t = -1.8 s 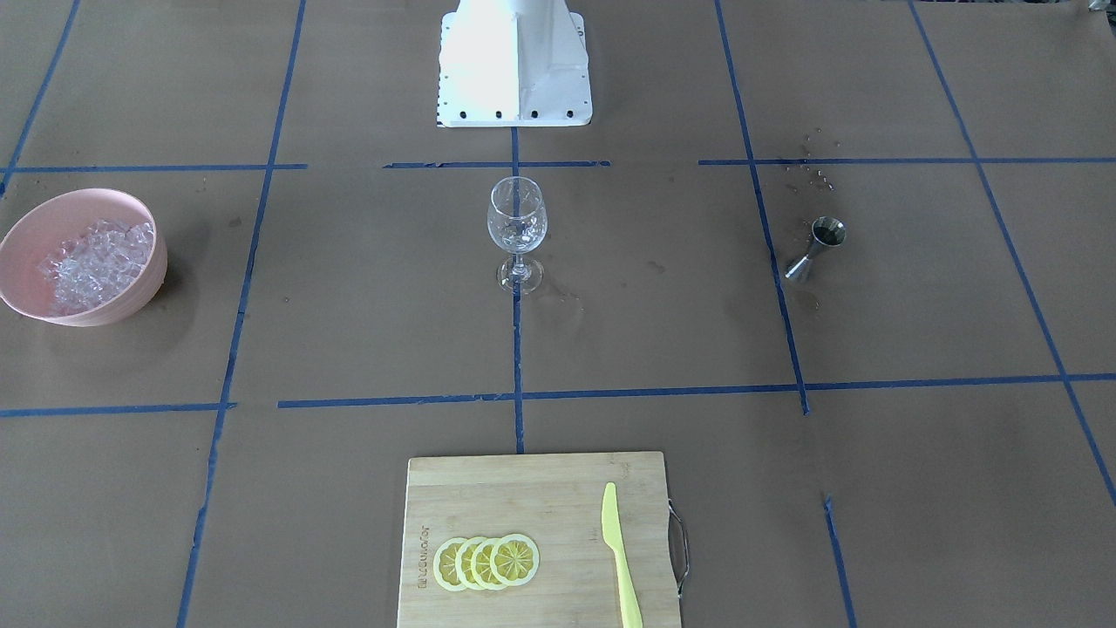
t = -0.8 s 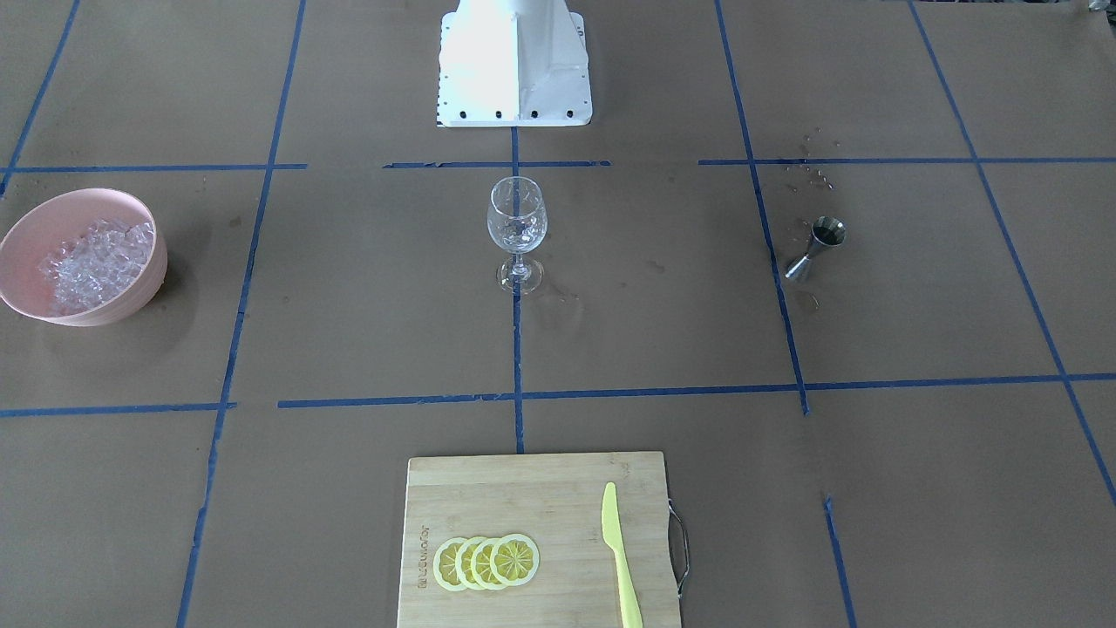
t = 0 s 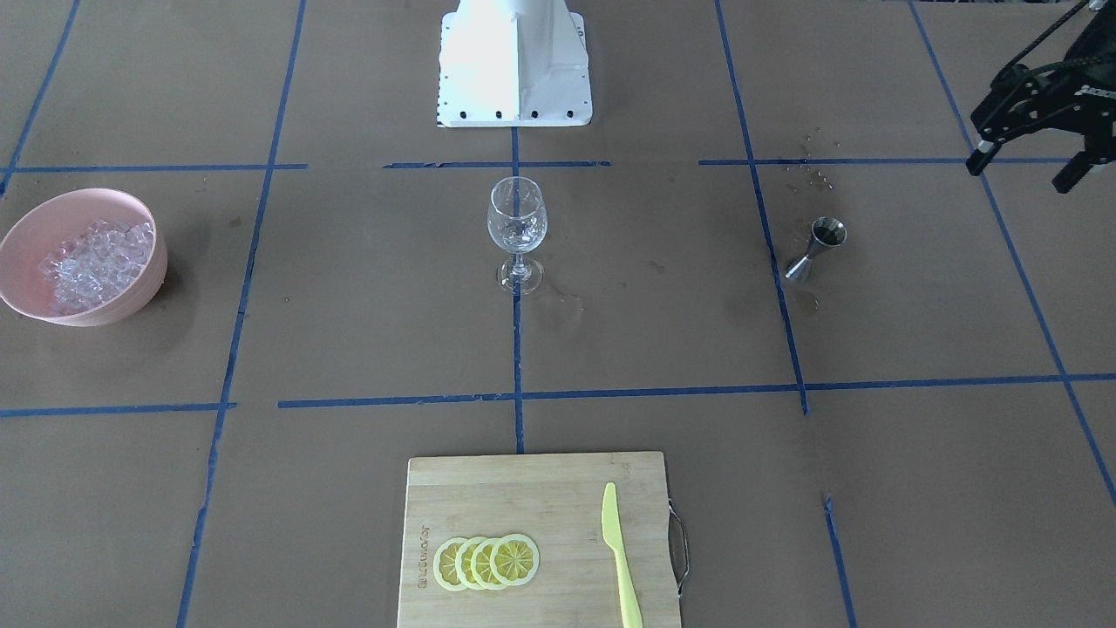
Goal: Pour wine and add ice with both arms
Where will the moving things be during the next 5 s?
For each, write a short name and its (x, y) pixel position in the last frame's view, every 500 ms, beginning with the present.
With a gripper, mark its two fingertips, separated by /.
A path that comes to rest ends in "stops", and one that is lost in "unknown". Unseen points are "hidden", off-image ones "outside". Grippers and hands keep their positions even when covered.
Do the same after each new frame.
robot's left gripper: (1055, 188)/(974, 172) (935, 176)/(869, 164) (885, 169)/(826, 162) (859, 170)/(802, 170) (863, 181)/(805, 183) (862, 202)/(804, 207) (839, 222)/(782, 227) (828, 240)/(773, 246) (829, 247)/(779, 253) (835, 252)/(788, 258) (837, 258)/(796, 264)

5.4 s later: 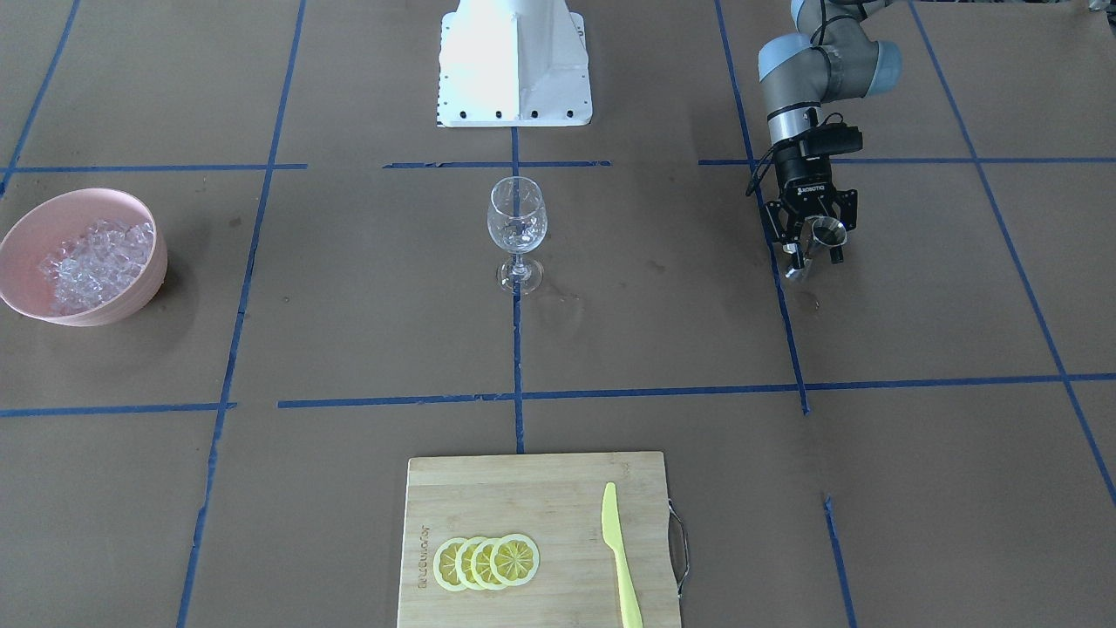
steel jigger: (814, 248) (816, 243) (818, 239) (820, 234) (811, 224) (800, 214) (741, 200) (682, 186) (633, 176) (611, 175) (590, 174)
robot's left gripper: (837, 262)/(800, 268) (829, 267)/(800, 272) (818, 268)/(806, 270) (825, 260)/(812, 261) (835, 246)/(820, 245) (807, 247)/(790, 247) (743, 248)/(725, 246) (694, 228)/(676, 225) (633, 211)/(616, 208) (613, 210)/(597, 208) (592, 201)/(578, 201)
robot's right gripper: outside outside outside outside outside outside outside outside (27, 245)/outside (47, 249)/outside (53, 251)/outside

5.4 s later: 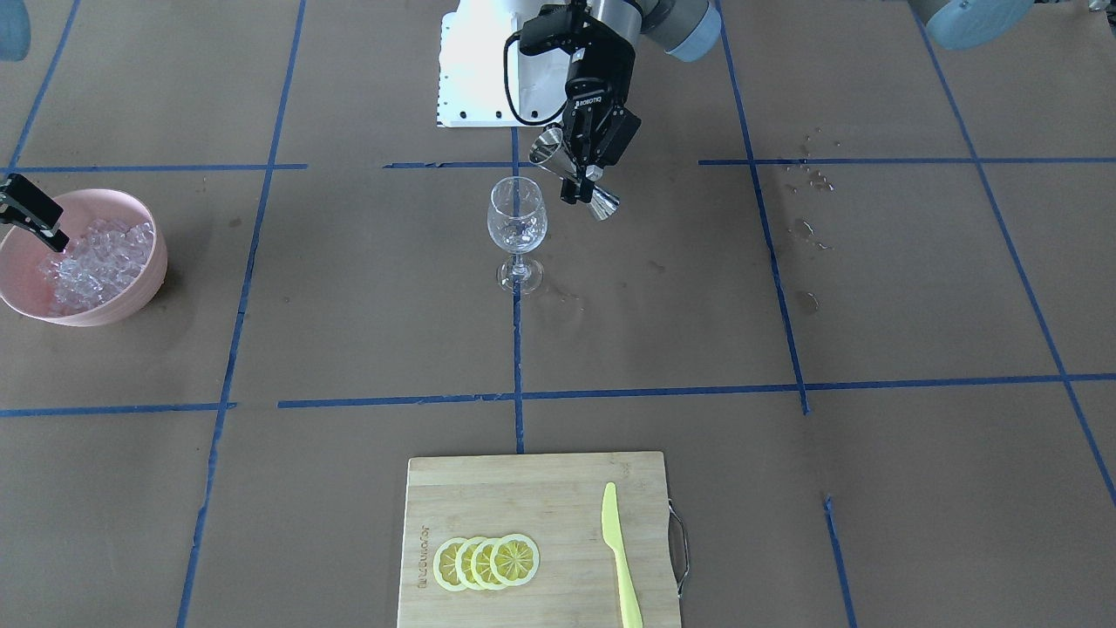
steel jigger: (574, 173) (575, 175) (576, 176) (578, 175) (578, 177) (581, 176) (587, 173) (597, 172) (637, 179) (675, 186) (697, 190)
robot's left gripper: (583, 203)/(570, 204) (582, 203)/(572, 206) (583, 201)/(577, 205) (585, 198)/(582, 204) (586, 199)/(585, 205) (577, 204)/(578, 210) (584, 200)/(584, 207) (602, 195)/(600, 202) (635, 199)/(632, 207) (684, 209)/(679, 216) (703, 213)/(698, 220)
robot's right gripper: (54, 251)/outside (54, 252)/outside (54, 253)/outside (54, 253)/outside (53, 254)/outside (53, 255)/outside (59, 257)/outside (72, 263)/(1, 259) (79, 267)/(8, 262) (83, 268)/(17, 263) (82, 275)/(27, 270)

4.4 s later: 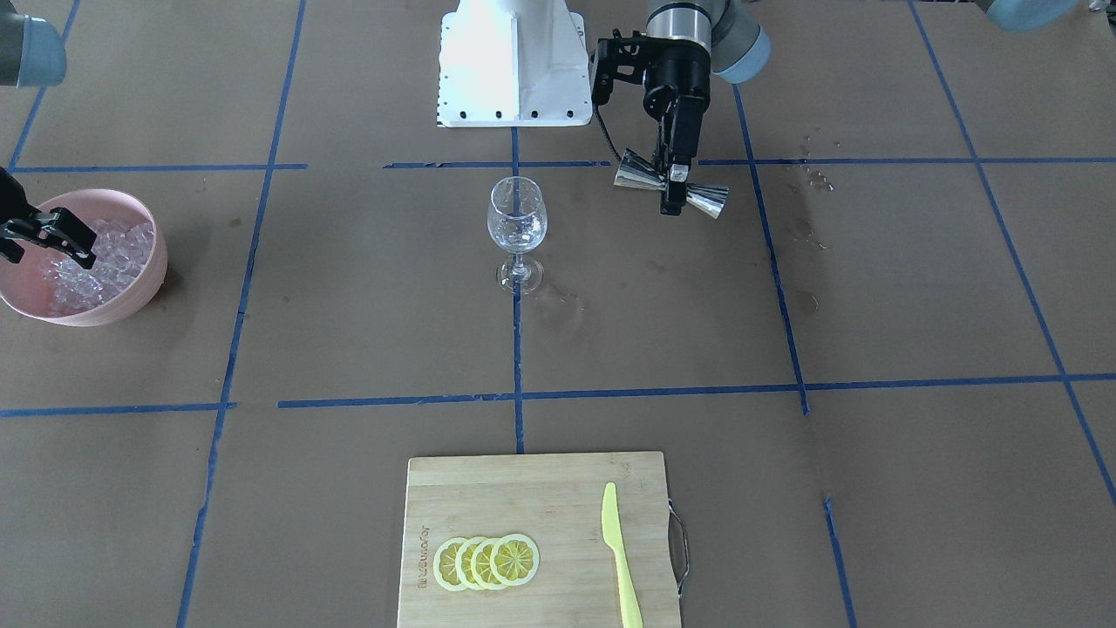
steel jigger: (671, 185) (693, 189) (714, 194) (722, 195) (731, 197) (750, 196) (771, 194) (821, 197) (829, 201) (828, 205) (828, 216)
clear ice cube: (75, 272) (75, 272) (75, 272) (74, 272) (73, 272) (71, 262) (68, 250) (52, 244) (50, 238) stops
robot's left gripper: (677, 208)/(672, 215) (701, 212)/(696, 220) (723, 215)/(717, 223) (737, 218)/(730, 225) (742, 218)/(736, 226) (744, 219)/(738, 227) (777, 216)/(769, 224) (839, 217)/(827, 225) (863, 218)/(849, 225) (847, 229)/(831, 234) (838, 251)/(821, 252)
robot's right gripper: (83, 268)/(15, 263) (82, 273)/(26, 269) (82, 277)/(34, 273) (87, 276)/(43, 273) (81, 276)/(57, 274) (80, 273)/(62, 272) (78, 255)/(59, 255) (59, 246)/(41, 246) (59, 240)/(41, 241) (59, 235)/(41, 236) (59, 230)/(41, 232)

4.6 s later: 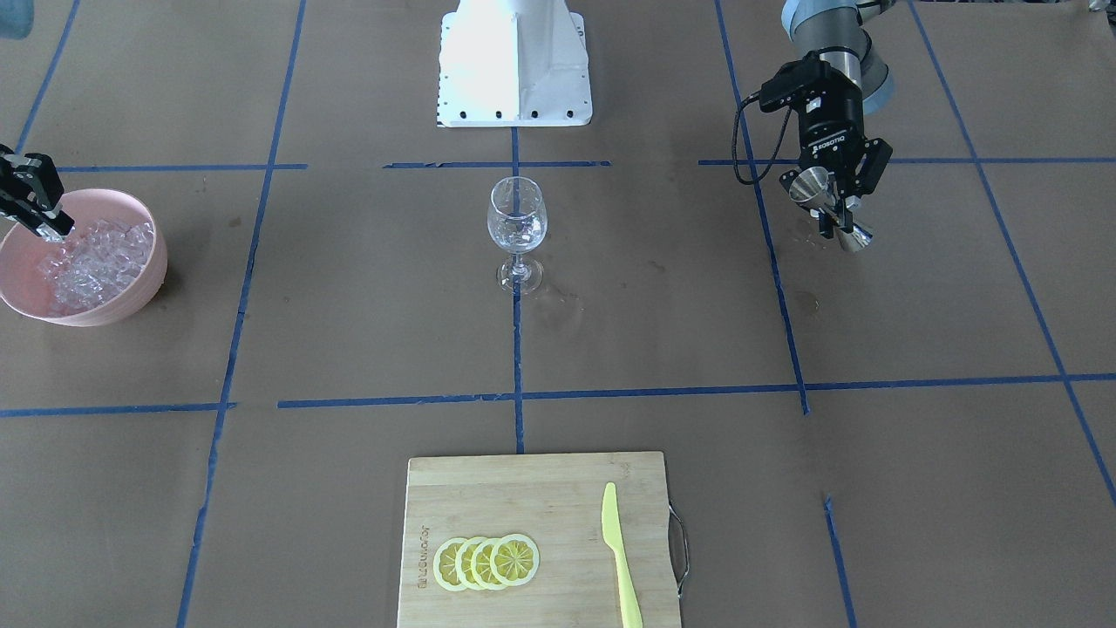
steel jigger: (828, 206) (828, 218) (828, 230) (830, 240) (834, 248) (837, 256) (829, 256) (822, 256) stops
clear ice cube: (51, 232) (51, 230) (51, 228) (57, 222) (70, 214) (83, 206) (120, 197) (156, 188) (193, 180) (230, 171) (268, 163)
robot's left gripper: (846, 232)/(830, 236) (836, 252)/(819, 253) (828, 260)/(812, 259) (842, 274)/(827, 273) (844, 280)/(830, 280) (840, 282)/(826, 281) (826, 281)/(812, 280) (818, 279)/(804, 278) (819, 279)/(803, 278) (825, 278)/(792, 275) (828, 272)/(770, 265)
robot's right gripper: (59, 234)/(41, 236) (59, 230)/(41, 232) (60, 229)/(41, 231) (60, 229)/(41, 231) (65, 220)/(46, 222) (89, 207)/(70, 212) (113, 200)/(95, 206) (157, 192)/(138, 199) (202, 178)/(185, 186) (238, 167)/(220, 175) (277, 159)/(259, 168)

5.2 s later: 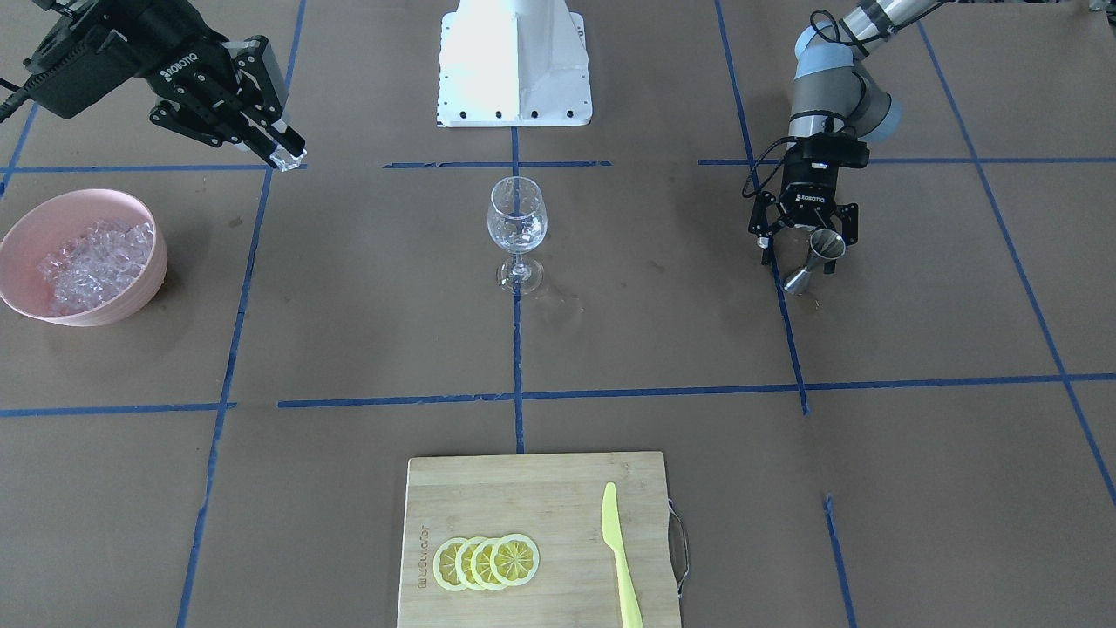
clear ice cube: (286, 159) (313, 156) (344, 154) (430, 168) (504, 180) (508, 180) (511, 180) (514, 193) (516, 213) (518, 230) (518, 230)
robot's left gripper: (827, 273)/(769, 266) (838, 259)/(781, 247) (834, 229)/(777, 214) (837, 195)/(782, 180) (841, 168)/(783, 154) (860, 158)/(800, 143) (894, 155)/(832, 138) (917, 156)/(852, 138) (965, 160)/(892, 144) (1073, 185)/(976, 175) outside/(1044, 212)
robot's right gripper: (297, 154)/(279, 163) (318, 149)/(300, 159) (355, 148)/(337, 159) (437, 161)/(418, 172) (524, 177)/(506, 187) (535, 179)/(517, 188) (525, 179)/(507, 186) (526, 178)/(507, 185) (544, 162)/(483, 185) (503, 170)/(431, 189) (357, 227)/(279, 241)

